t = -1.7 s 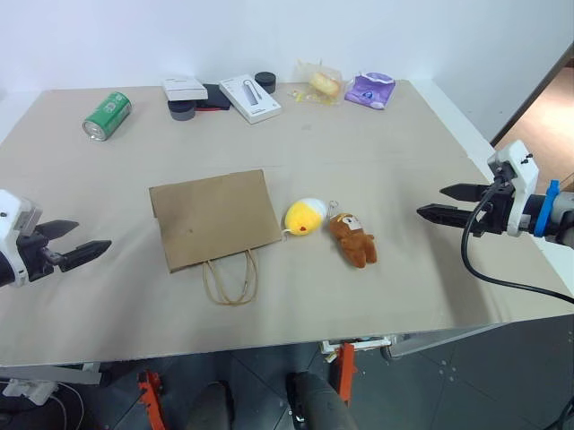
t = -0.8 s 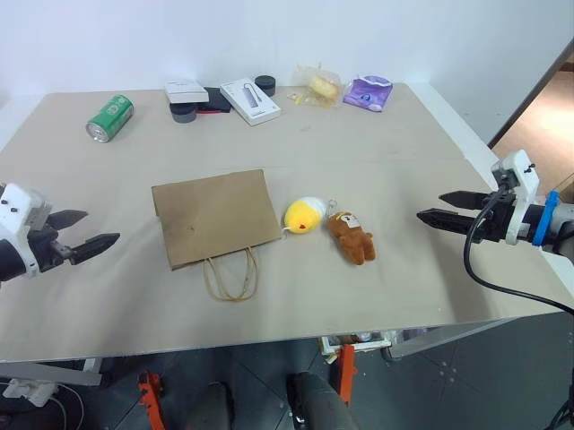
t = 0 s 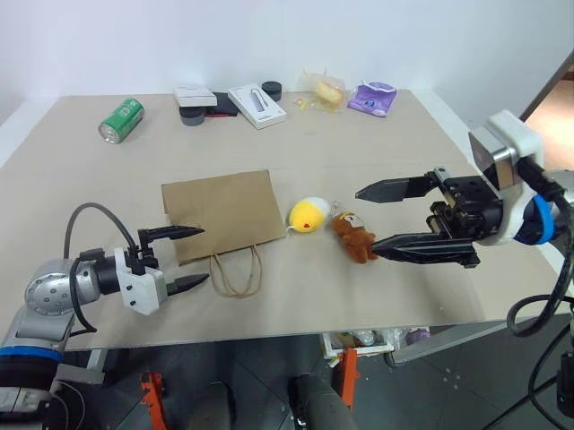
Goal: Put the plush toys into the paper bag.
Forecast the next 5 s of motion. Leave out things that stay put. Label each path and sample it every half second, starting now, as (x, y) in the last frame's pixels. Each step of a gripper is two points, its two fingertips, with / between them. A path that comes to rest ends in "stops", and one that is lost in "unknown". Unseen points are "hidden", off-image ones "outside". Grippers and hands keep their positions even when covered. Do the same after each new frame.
left gripper: (205, 230)/(210, 275) (214, 230)/(217, 274) (222, 230)/(225, 272) (224, 237)/(225, 278) (239, 250)/(238, 275) (249, 240)/(249, 249) (243, 204)/(244, 209) (231, 161)/(235, 165) (220, 119)/(225, 122) (201, 102)/(206, 105) (197, 114)/(202, 118)
right gripper: (354, 195)/(369, 248) (355, 200)/(367, 254) (355, 204)/(365, 259) (354, 200)/(364, 254) (354, 197)/(362, 251) (341, 206)/(341, 246) (317, 215)/(311, 241) (291, 218)/(284, 238) (264, 222)/(257, 234) (261, 224)/(254, 234) (261, 220)/(253, 228)

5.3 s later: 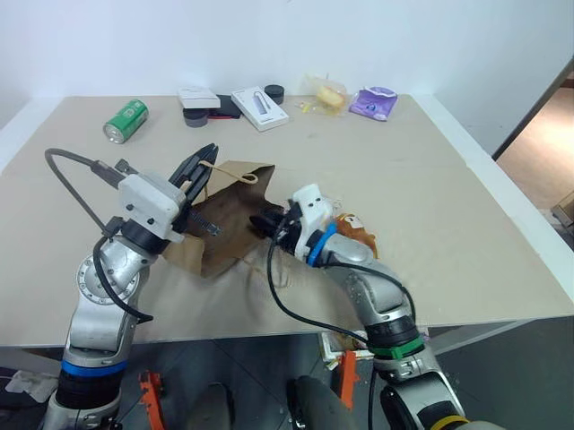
brown paper bag: (222, 218) (222, 213) (221, 211) (221, 210) (220, 208) (218, 205) (209, 200) (204, 196) stops
brown plush bear: (353, 238) (353, 238) (354, 233) (283, 217) (256, 213) (241, 205) (222, 204) (202, 198) (194, 196) stops
yellow and white plush toy: hidden (312, 218) (312, 218) (312, 220) (314, 223) (314, 225) (315, 226) (315, 226) (289, 219) (221, 202) (209, 198)
left gripper: (213, 143)/(218, 147) (216, 150)/(221, 153) (215, 146)/(220, 150) (218, 142)/(222, 146) (215, 138)/(219, 142) (209, 135)/(215, 138) (175, 116)/(180, 119) (170, 118)/(176, 121) (171, 118)/(176, 121) (176, 116)/(181, 119) (176, 115)/(181, 118)
right gripper: (260, 211)/(248, 219) (358, 196)/(330, 214) (350, 222)/(342, 232) (274, 211)/(267, 219) (248, 207)/(239, 214) (234, 198)/(225, 204) (235, 199)/(227, 206) (296, 210)/(288, 221) (293, 209)/(286, 217) (227, 192)/(220, 200) (229, 170)/(216, 185)

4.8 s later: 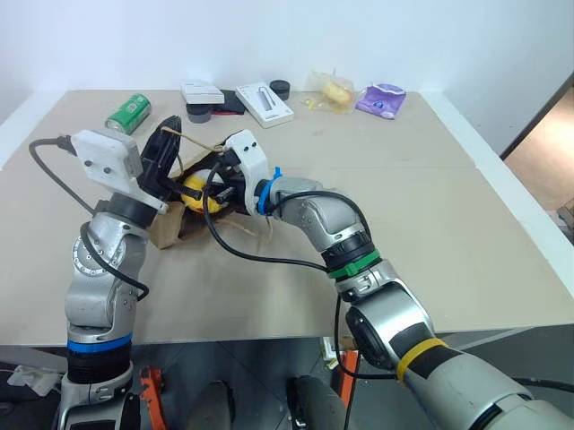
brown paper bag: (203, 194) (209, 200) (208, 199) (207, 196) (216, 205) (225, 200) (226, 199) (227, 199) (227, 197) (231, 196) (237, 197)
brown plush bear: (194, 196) (198, 197) (196, 197) (193, 195) hidden hidden hidden (221, 205) hidden hidden hidden
yellow and white plush toy: (204, 191) (217, 208) (215, 209) (212, 205) (227, 197) (236, 197) (237, 198) (234, 196) (229, 192) (230, 192) hidden
left gripper: (176, 116)/(181, 118) (177, 114)/(182, 117) (177, 114)/(182, 117) (177, 115)/(182, 118) (175, 110)/(180, 113) (174, 151)/(197, 157) (179, 197)/(206, 212) (188, 221)/(215, 243) (197, 211)/(226, 234) (206, 208)/(225, 219) (215, 211)/(221, 215)
right gripper: (210, 183)/(203, 190) (258, 151)/(236, 177) (274, 201)/(273, 237) (266, 198)/(266, 215) (269, 144)/(266, 151) (282, 136)/(267, 176) (266, 188)/(257, 211) (242, 221)/(241, 225) (220, 210)/(218, 215) (217, 206)/(215, 210) (291, 178)/(290, 183)

